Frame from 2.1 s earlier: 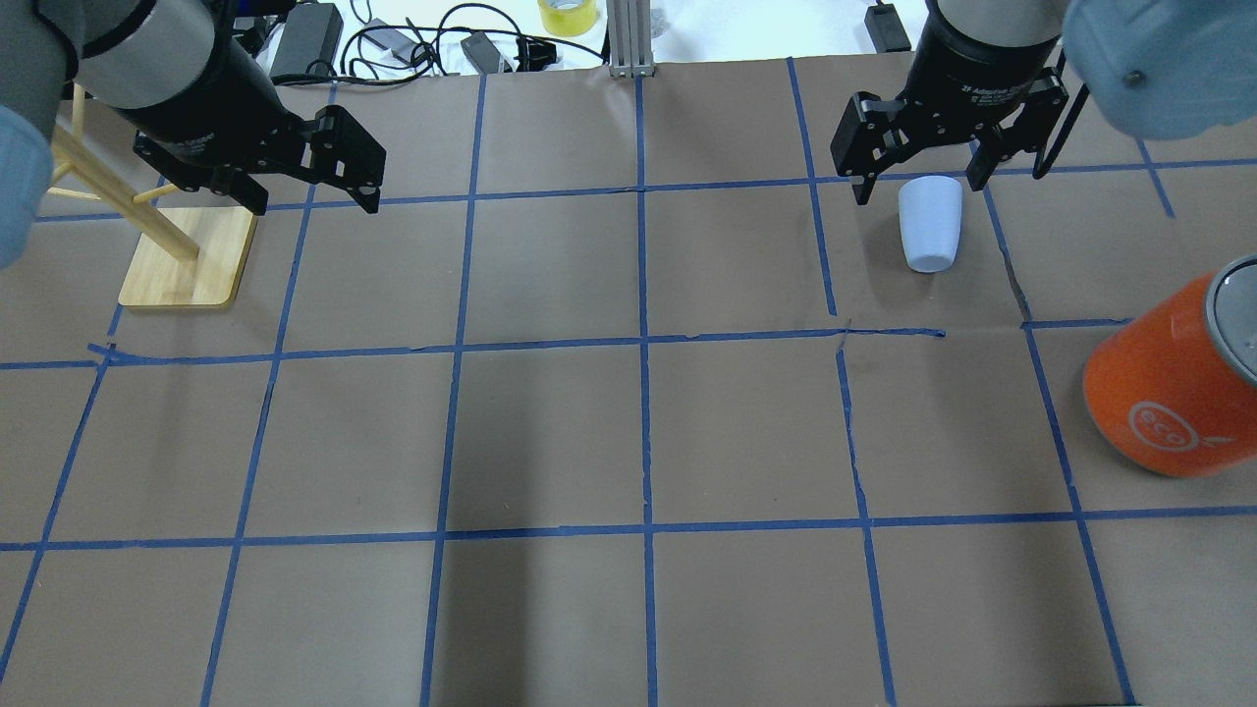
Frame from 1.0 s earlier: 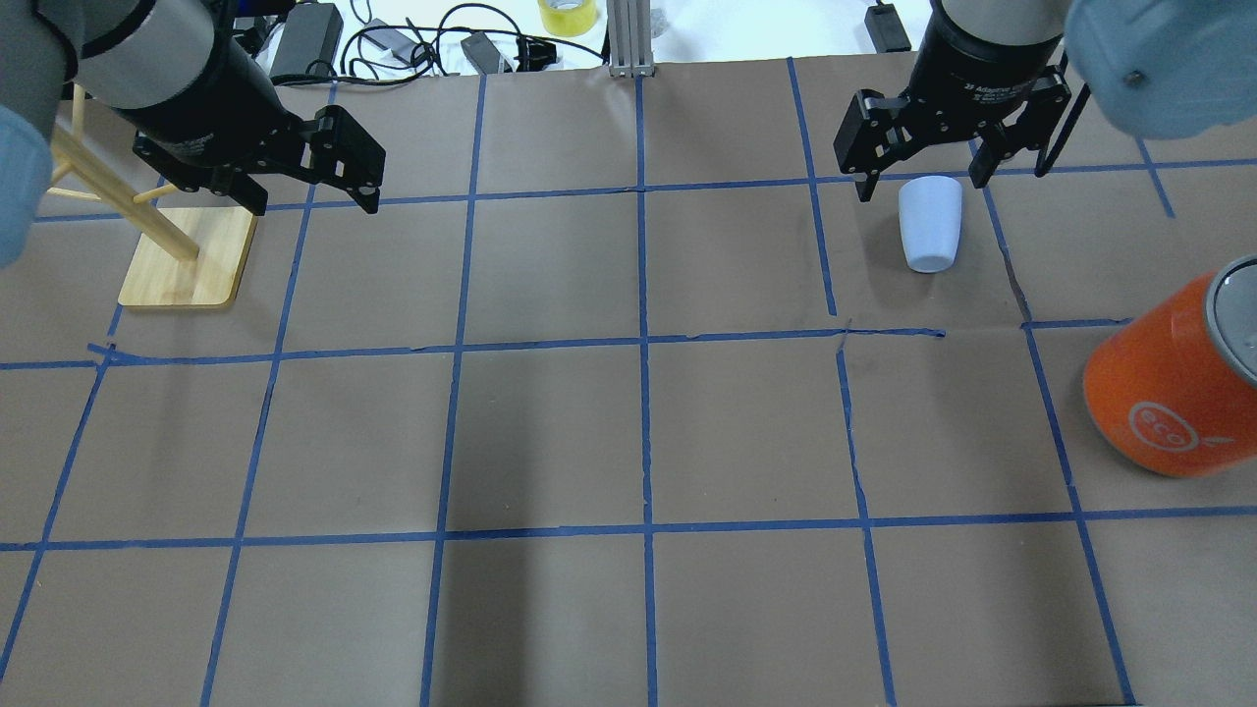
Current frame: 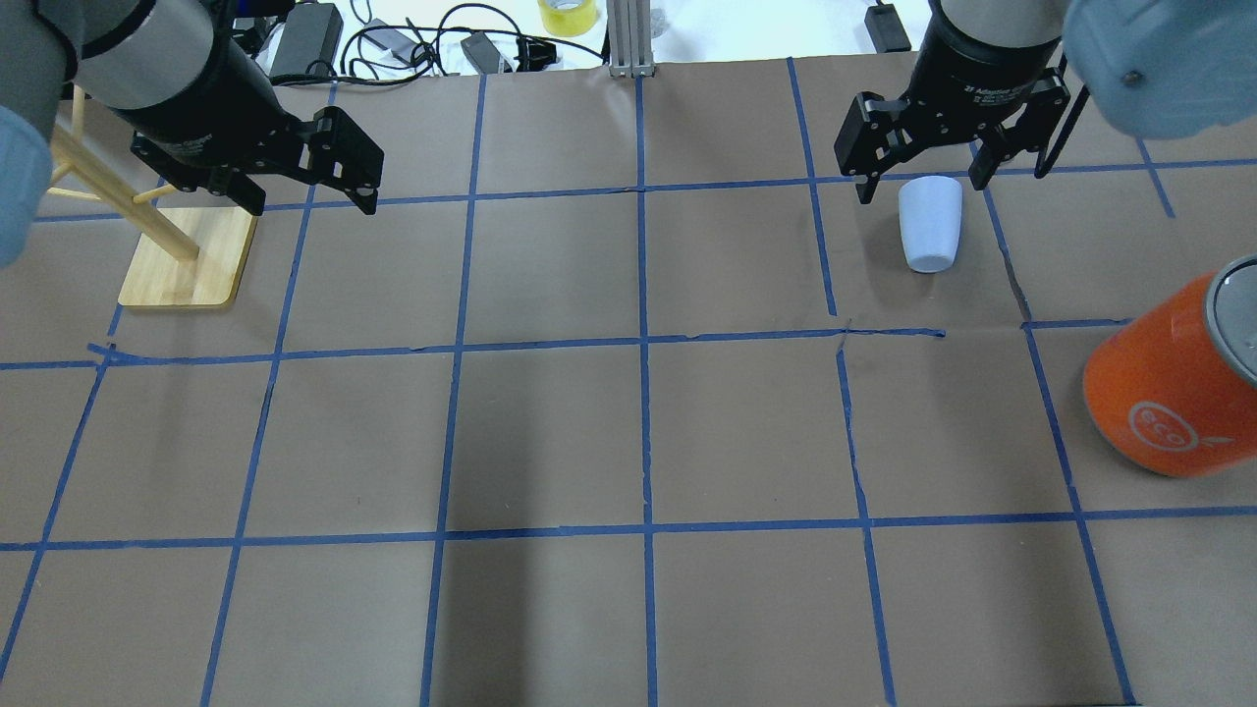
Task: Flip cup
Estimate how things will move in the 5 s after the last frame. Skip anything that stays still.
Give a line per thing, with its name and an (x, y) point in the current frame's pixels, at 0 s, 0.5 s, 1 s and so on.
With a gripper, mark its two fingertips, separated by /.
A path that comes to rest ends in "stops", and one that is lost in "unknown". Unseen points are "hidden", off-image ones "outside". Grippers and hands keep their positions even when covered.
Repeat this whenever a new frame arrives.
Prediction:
pale blue cup: (931, 222) (931, 222) (931, 222) (931, 222) (931, 222) (931, 222) (929, 229) (913, 231) (801, 223) (690, 215) (612, 220)
robot's right gripper: (866, 195)/(971, 182) (876, 191)/(980, 179) (886, 181)/(987, 172) (939, 171)/(1029, 168) (930, 194)/(1006, 191) (916, 203)/(986, 210) (896, 211)/(961, 222) (899, 214)/(953, 222) (854, 175)/(910, 166) (686, 203)/(725, 165) (589, 257)/(601, 205)

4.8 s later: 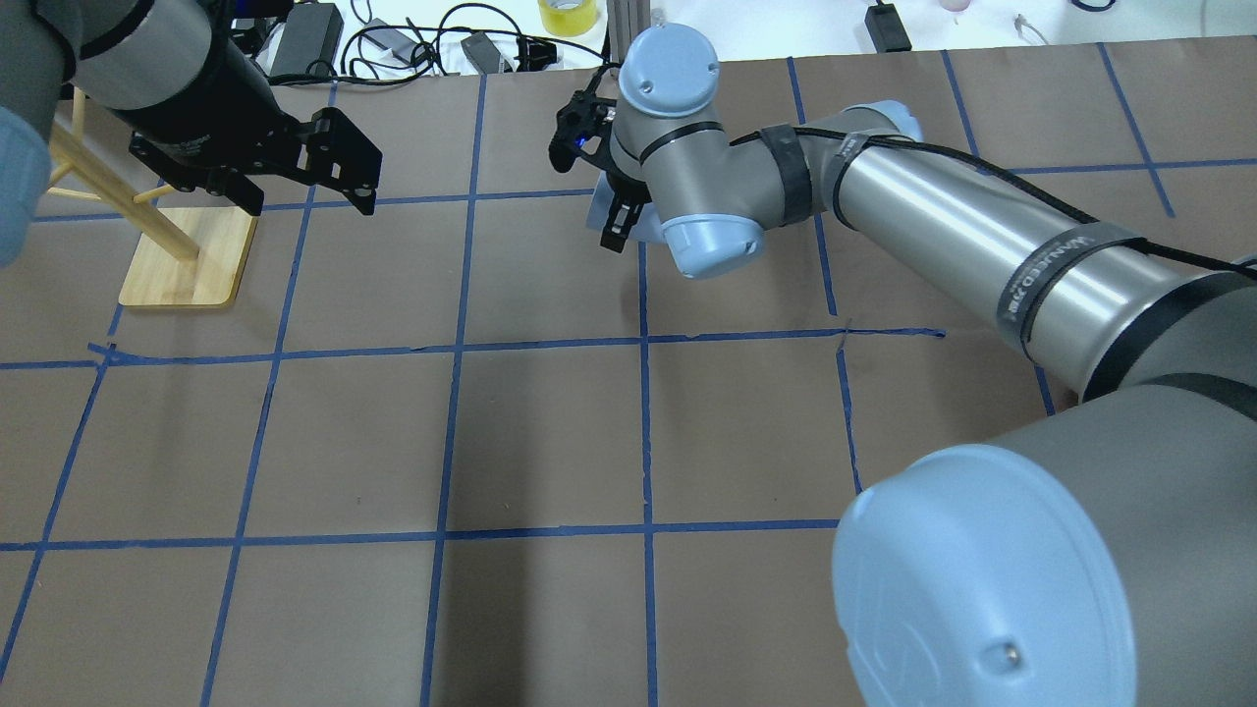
pale blue cup: (621, 210) (598, 237) (576, 264) (565, 278) stops
robot's left gripper: (265, 208)/(367, 205) (266, 208)/(367, 206) (265, 208)/(367, 206) (266, 208)/(368, 206) (265, 209)/(367, 206) (263, 215)/(362, 210) (304, 229)/(380, 209) (410, 221)/(460, 193) (470, 242)/(506, 208) (507, 264)/(534, 227) (533, 272)/(558, 236)
robot's right gripper: (617, 237)/(638, 187) (565, 281)/(568, 228) (560, 296)/(561, 244) (564, 309)/(565, 252) (572, 263)/(583, 196) (725, 183)/(775, 128) (891, 163)/(979, 138) (954, 165)/(1063, 150) (933, 170)/(1041, 162) (905, 181)/(1011, 179) (902, 183)/(1007, 180)

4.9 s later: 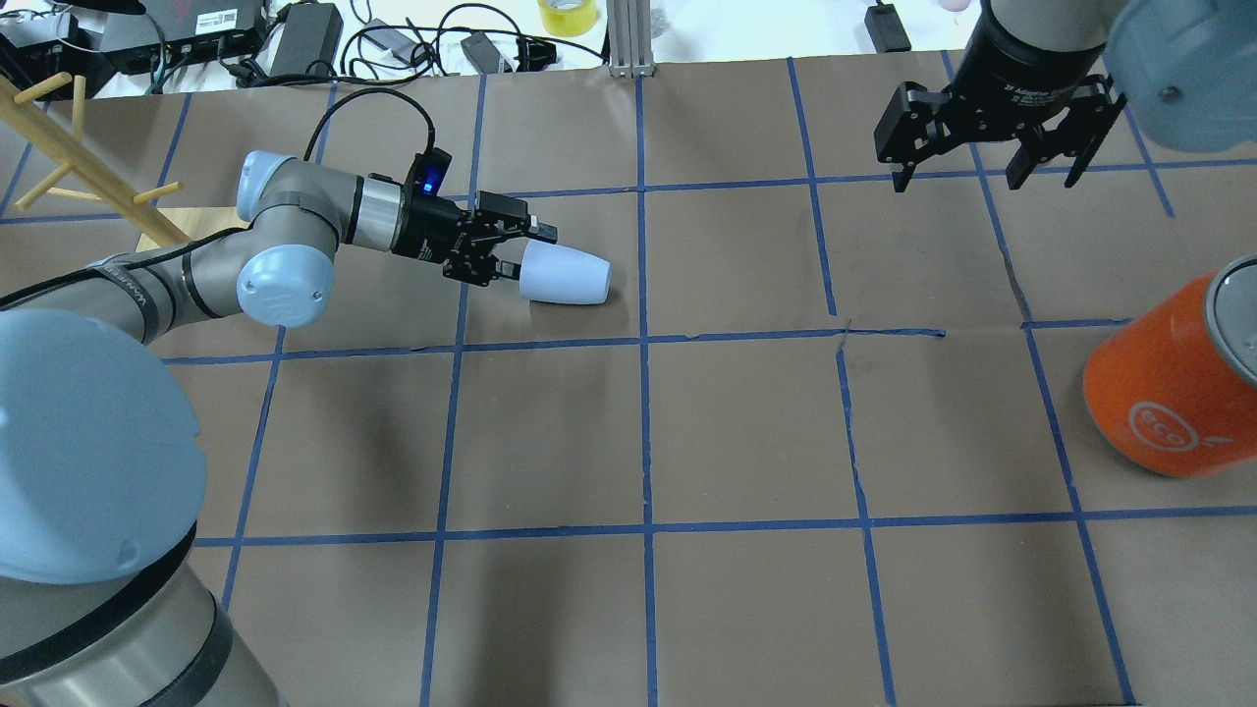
pale blue cup: (566, 273) (566, 273) (565, 275) (562, 271) (527, 240) (439, 236) (383, 243) (357, 247) stops
robot's left gripper: (529, 273)/(554, 236) (544, 272)/(569, 236) (555, 265)/(569, 245) (560, 250)/(562, 246) (531, 213)/(534, 208) (449, 217)/(454, 214) (396, 233)/(401, 233) (374, 243)/(381, 244) (349, 228)/(390, 236) (319, 194)/(392, 204) (226, 172)/(326, 175)

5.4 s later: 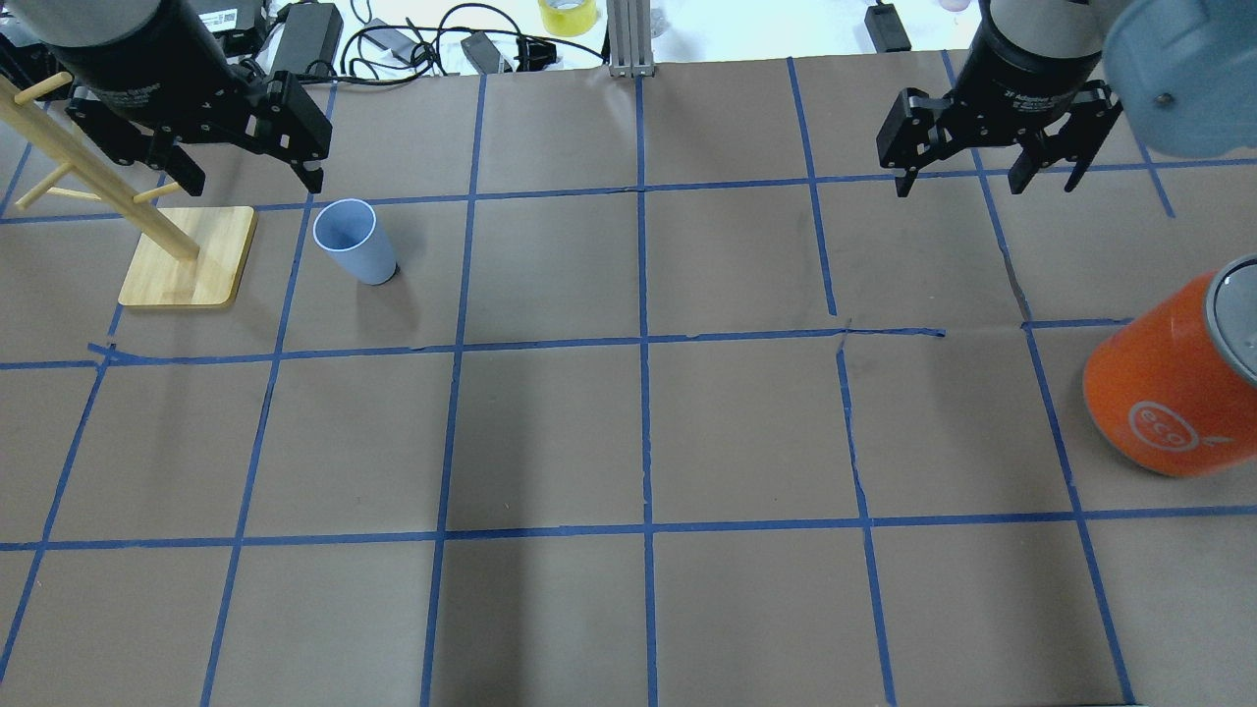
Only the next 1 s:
robot's left gripper: (207, 188)/(314, 184) (224, 181)/(329, 175) (243, 188)/(348, 182)

